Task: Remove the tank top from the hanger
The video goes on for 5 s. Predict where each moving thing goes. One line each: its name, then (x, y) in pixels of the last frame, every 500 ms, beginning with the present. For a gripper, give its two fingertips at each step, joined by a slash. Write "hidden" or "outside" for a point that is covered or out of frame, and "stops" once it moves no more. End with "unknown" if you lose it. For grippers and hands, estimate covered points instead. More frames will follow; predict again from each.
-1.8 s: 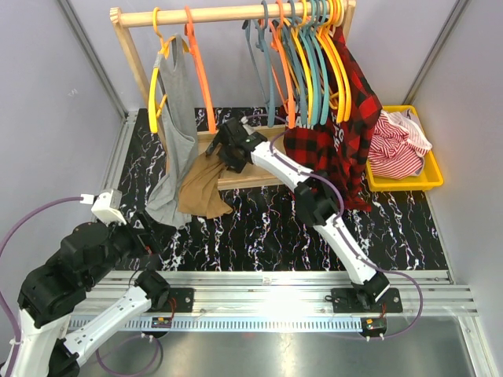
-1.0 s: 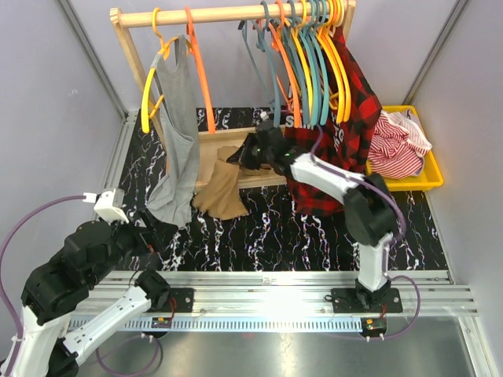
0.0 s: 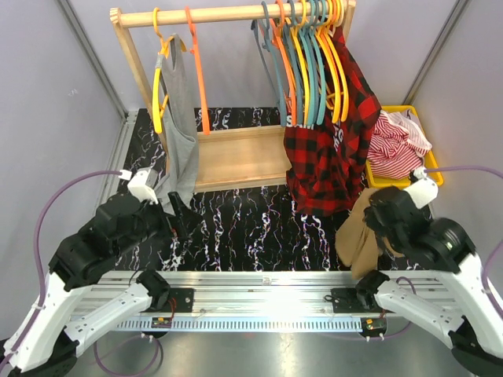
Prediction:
tan tank top: (366, 232) (383, 170) (392, 152) (397, 150) (406, 143) (411, 134) (399, 145) stops
robot's left gripper: (176, 217)/(201, 216) (175, 219)/(199, 220) (170, 224)/(195, 225) (166, 227)/(190, 228) (169, 224)/(194, 224) (171, 222)/(196, 223) (175, 221)/(199, 221) (169, 197)/(192, 203) (123, 116)/(163, 115) (135, 97)/(177, 100) (144, 107)/(169, 110)
robot's right gripper: (369, 211)/(370, 211) (427, 136)/(427, 136) (424, 99)/(424, 99) (421, 154)/(421, 155) (441, 102)/(441, 102) (395, 136)/(396, 136) (387, 130)/(404, 148) (420, 82)/(445, 103) (320, 163)/(328, 164) (318, 214)/(327, 211) (315, 214)/(325, 214)

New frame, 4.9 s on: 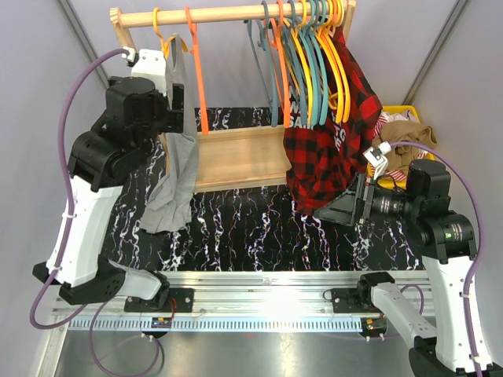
grey tank top: (174, 141) (175, 143) (168, 144) (164, 151) (166, 148) (162, 167) (167, 180) (221, 220) (250, 227) (259, 216) (263, 216)
yellow hanger: (163, 74) (167, 72) (146, 75) (136, 77) (144, 79) (137, 130) (149, 163) (205, 191) (241, 187) (256, 170) (260, 167)
orange hanger: (197, 71) (196, 69) (193, 66) (184, 74) (194, 75) (199, 71) (195, 69) (196, 71) (197, 73) (195, 75) (192, 76)
wooden clothes rack: (233, 98) (233, 98) (231, 100) (223, 103) stops
robot's left gripper: (135, 106)/(170, 109) (153, 106)/(156, 106) (135, 108)/(138, 108) (119, 113)/(122, 113) (125, 115)/(129, 115) (105, 179)/(108, 180) (109, 217)/(112, 218) (145, 236)/(146, 239) (168, 207)/(169, 208) (190, 197)/(191, 198) (200, 194)/(201, 195)
robot's right gripper: (315, 213)/(325, 213) (315, 216)/(325, 216) (313, 218)/(324, 221) (309, 214)/(321, 218) (308, 215)/(320, 220) (307, 216)/(319, 221) (307, 216)/(319, 221) (315, 223)/(323, 216) (316, 233)/(323, 222) (312, 198)/(325, 191) (301, 186)/(307, 181)

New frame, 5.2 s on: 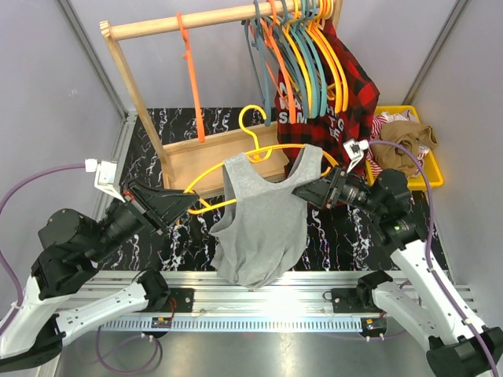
grey tank top: (263, 217) (266, 228) (255, 221) (257, 219) (259, 216) (257, 219) (257, 230) (247, 232) (250, 241) (251, 251) (252, 254)
yellow hanger: (260, 167) (262, 184) (247, 173) (250, 167) (249, 165) (234, 171) (233, 170) (245, 171) (261, 195) (265, 217) (274, 224)
robot's left gripper: (197, 192)/(198, 193) (188, 202)/(189, 203) (177, 194)/(178, 195) (182, 189)/(183, 190) (181, 183)/(182, 184) (159, 197)/(160, 198) (167, 191)/(168, 192) (178, 194)/(179, 195) (204, 206)/(205, 207) (198, 225)/(199, 226) (197, 231)/(197, 233)
robot's right gripper: (294, 190)/(297, 187) (306, 208)/(312, 205) (301, 212)/(307, 207) (296, 196)/(300, 193) (303, 203)/(303, 203) (328, 196)/(328, 196) (307, 251)/(307, 251) (312, 250)/(320, 233) (302, 208)/(319, 197) (304, 220)/(317, 200) (300, 247)/(299, 245)

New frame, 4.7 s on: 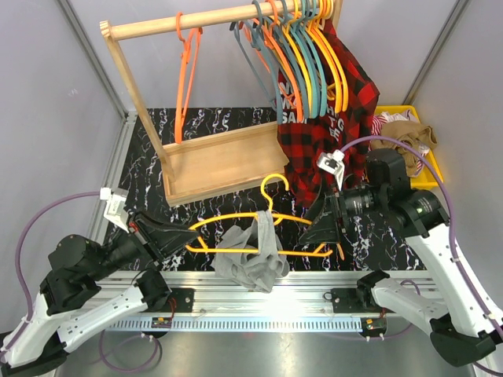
yellow hanger: (266, 227) (282, 222) (289, 218) (287, 217) (285, 219) (288, 224) (300, 223) (295, 247) (287, 261) (281, 263) (272, 256)
robot's left gripper: (198, 229)/(198, 230) (192, 221)/(197, 235) (200, 191)/(223, 198) (240, 198)/(265, 212) (247, 202)/(273, 216) (252, 209)/(252, 209) (215, 211)/(216, 211) (178, 209)/(198, 223) (200, 253)/(202, 275) (208, 269)/(200, 293) (210, 276)/(206, 286)
robot's right gripper: (300, 240)/(300, 225) (301, 244)/(301, 243) (324, 211)/(325, 210) (294, 213)/(296, 212) (289, 223)/(291, 222) (297, 228)/(299, 228) (316, 226)/(318, 226) (318, 245)/(319, 244) (322, 279)/(322, 277) (310, 267)/(311, 266) (302, 260)/(302, 259)

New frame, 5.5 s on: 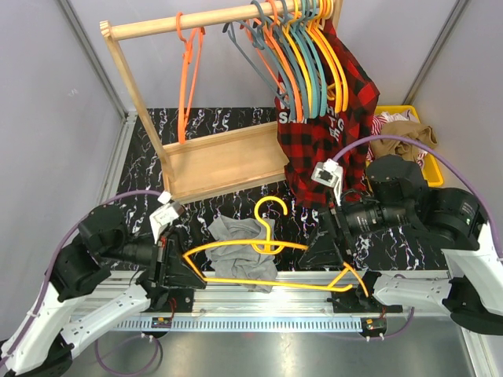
yellow hanger: (272, 254) (208, 201) (197, 193) (167, 170) (150, 119) (154, 80) (156, 69) (163, 71) (173, 74) stops
orange hanger: (189, 77) (186, 77) (187, 77) (188, 77) (189, 77) (188, 77) (187, 76) (189, 74) (194, 74) (194, 73) (198, 70)
robot's left gripper: (208, 281)/(208, 283) (171, 247)/(173, 248) (176, 237)/(178, 238) (150, 214)/(152, 214) (129, 175)/(132, 175) (147, 127)/(151, 127) (150, 112)/(153, 112) (149, 124)/(172, 124) (137, 171)/(169, 169) (140, 198)/(169, 196) (139, 205)/(168, 205)
robot's right gripper: (300, 262)/(307, 243) (328, 213)/(356, 203) (334, 208)/(363, 201) (335, 212)/(364, 206) (332, 220)/(360, 214) (323, 225)/(350, 219) (328, 229)/(354, 223) (329, 232)/(354, 226) (275, 246)/(301, 239) (238, 252)/(264, 243) (248, 262)/(252, 261)

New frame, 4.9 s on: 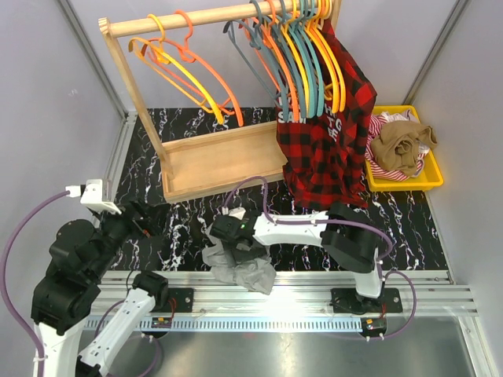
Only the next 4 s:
grey tank top: (240, 258) (294, 237) (359, 210) (399, 169) (400, 140) (403, 144) stops
yellow hanger: (174, 72) (171, 75) (166, 77) stops
robot's left gripper: (139, 204)/(168, 203) (145, 212)/(172, 213) (174, 212)/(196, 220) (187, 213)/(206, 224) (189, 220)/(210, 226) (188, 203)/(209, 209) (188, 194)/(207, 202) (193, 191)/(208, 203) (196, 190)/(207, 203)
robot's right gripper: (239, 264)/(258, 257) (290, 232)/(293, 232) (356, 219)/(358, 222) (409, 142)/(411, 146) (393, 142)/(399, 150) (404, 96)/(422, 119) (370, 115)/(389, 129) (352, 165)/(360, 163) (352, 175)/(352, 168)

